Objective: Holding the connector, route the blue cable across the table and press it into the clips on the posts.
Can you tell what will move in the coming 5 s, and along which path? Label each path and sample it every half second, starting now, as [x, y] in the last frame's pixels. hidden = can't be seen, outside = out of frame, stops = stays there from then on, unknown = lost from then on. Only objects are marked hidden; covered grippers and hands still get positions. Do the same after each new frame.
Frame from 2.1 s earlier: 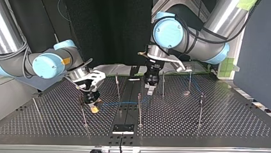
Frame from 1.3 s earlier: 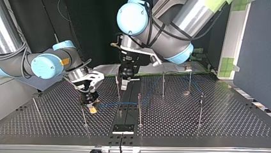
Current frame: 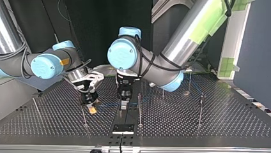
blue cable with connector: [153, 88] [153, 88] [153, 88] [153, 89] [154, 87] [155, 86] [155, 86] [156, 84] stops
robot's left gripper: [124, 104] [123, 109] [123, 114] [126, 112] [130, 106] [132, 105] [131, 95] [132, 81] [136, 70] [138, 66] [138, 68]
robot's right gripper: [96, 107] [96, 107] [95, 107] [96, 107] [99, 103] [102, 94] stops

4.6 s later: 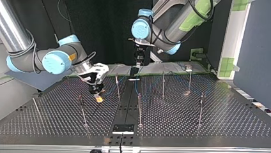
robot's left gripper: [138, 66] [140, 68] [143, 69] [140, 70] stops

